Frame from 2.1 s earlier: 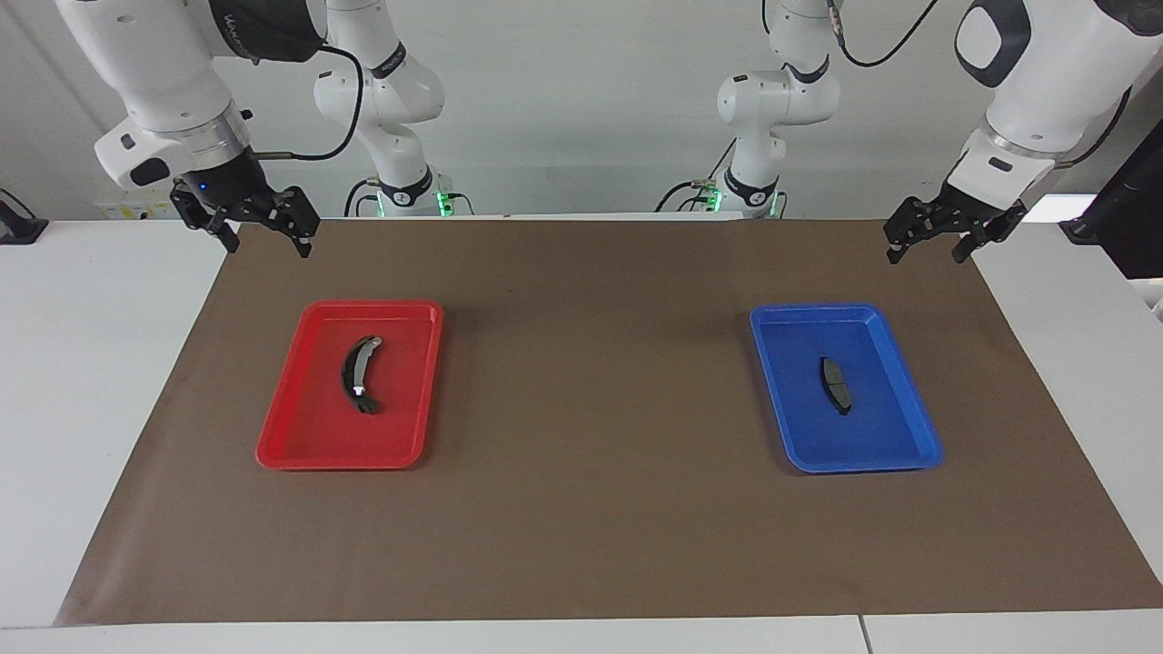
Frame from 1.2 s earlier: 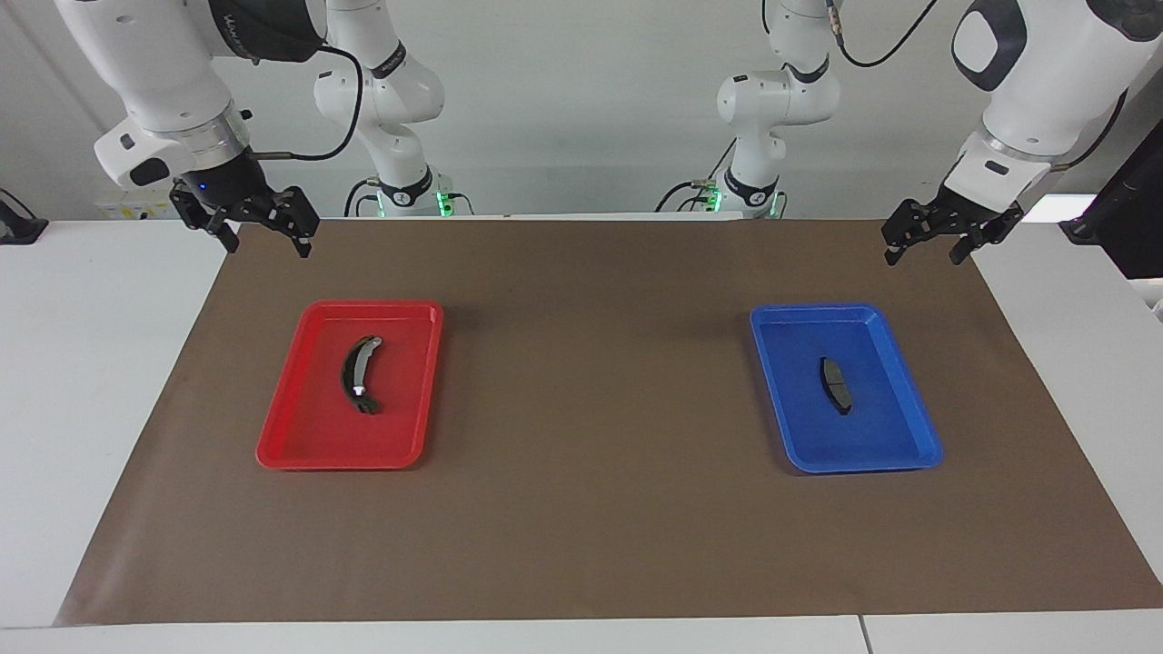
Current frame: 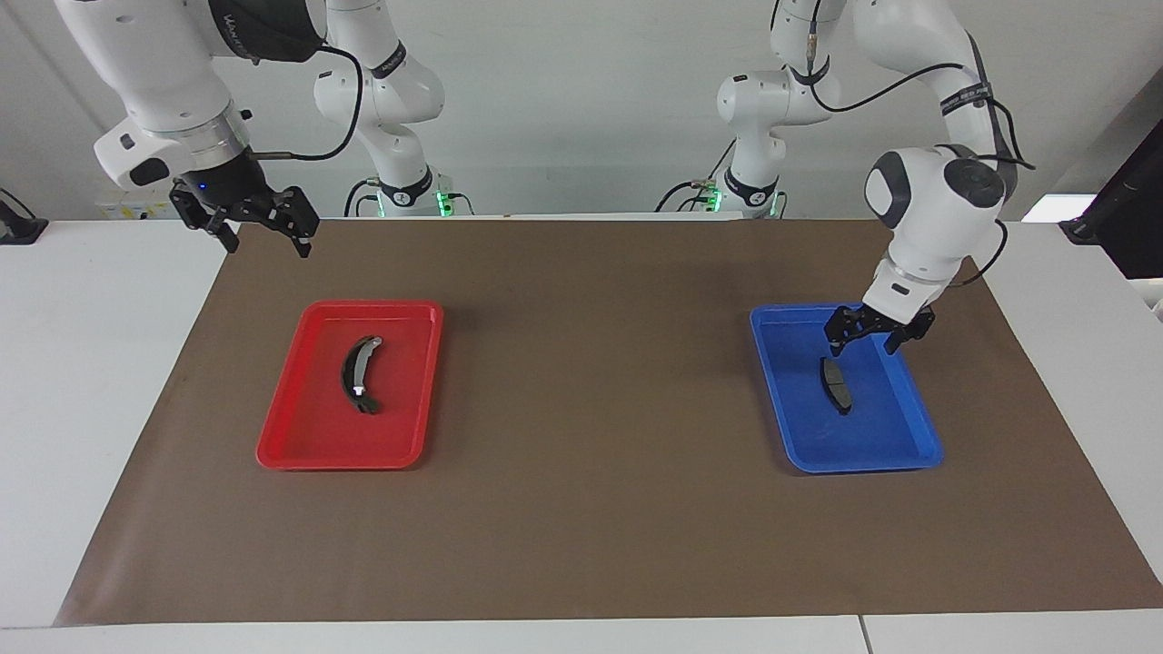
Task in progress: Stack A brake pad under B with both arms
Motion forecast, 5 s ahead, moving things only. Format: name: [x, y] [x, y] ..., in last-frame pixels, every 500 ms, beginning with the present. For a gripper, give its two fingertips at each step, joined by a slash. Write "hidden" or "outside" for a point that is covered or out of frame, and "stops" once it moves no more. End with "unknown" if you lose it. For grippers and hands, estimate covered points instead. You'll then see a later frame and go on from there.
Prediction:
small dark brake pad: [836, 385] [836, 385] [841, 391] [846, 397] [797, 392] [676, 386] [625, 393] [615, 390] stops
curved black and silver brake pad: [362, 374] [362, 374] [362, 374] [362, 374] [362, 374] [362, 374] [362, 374] [362, 374] [370, 374] [420, 374] [534, 388]
robot's left gripper: [841, 350]/[892, 348] [816, 376]/[863, 374] [817, 377]/[851, 375] [831, 385]/[851, 384] [798, 381]/[820, 382] [660, 374]/[681, 376] [613, 383]/[632, 385] [599, 379]/[624, 382] [618, 381]/[667, 382] [765, 353]/[822, 356] [868, 303]/[926, 305]
robot's right gripper: [234, 247]/[301, 252] [234, 247]/[301, 252] [234, 247]/[301, 252] [234, 247]/[301, 252] [250, 273]/[314, 277] [297, 351]/[354, 349] [324, 373]/[374, 372] [332, 380]/[376, 379] [341, 381]/[363, 380] [395, 379]/[420, 377] [517, 394]/[541, 394]

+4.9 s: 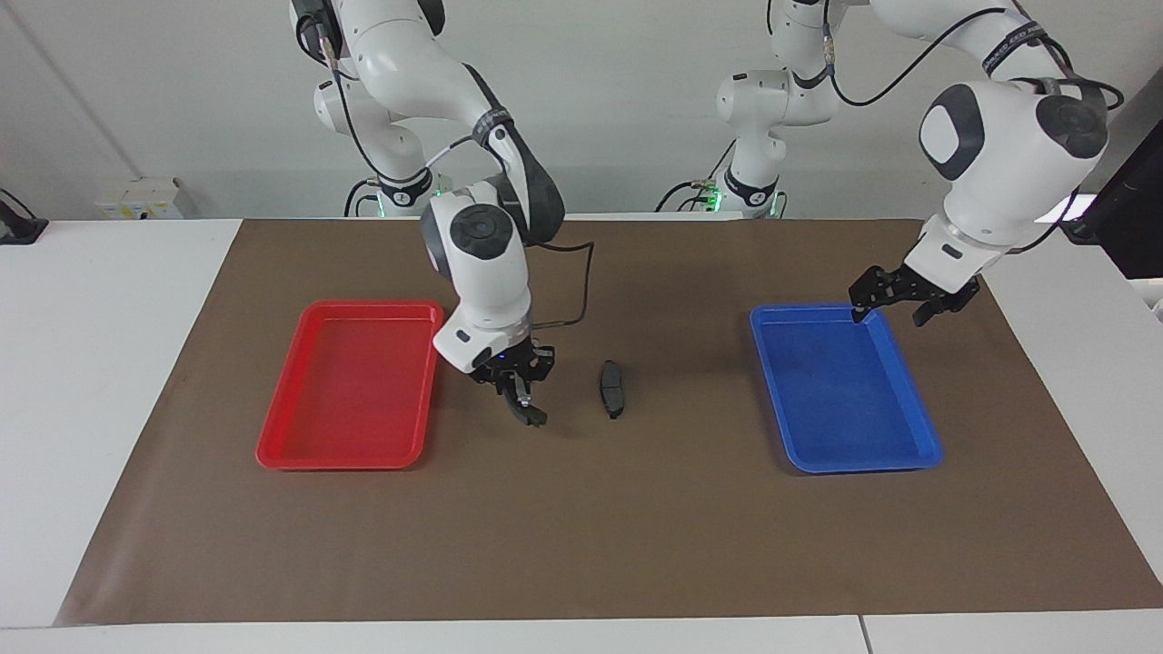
curved black and silver brake pad: [523, 389] [595, 383] [608, 383] stops
robot's left gripper: [862, 315]/[920, 318] [882, 269]/[941, 270] [881, 258]/[941, 260] [882, 258]/[941, 260] [888, 266]/[949, 268] stops
robot's right gripper: [503, 392]/[527, 391] [573, 388]/[596, 387] [584, 391]/[606, 390] [581, 392]/[603, 392] [591, 387]/[612, 386] [583, 386]/[620, 385] [491, 386]/[546, 394] [320, 339]/[382, 351] [249, 258]/[313, 268] [245, 252]/[309, 261] [238, 247]/[301, 257]

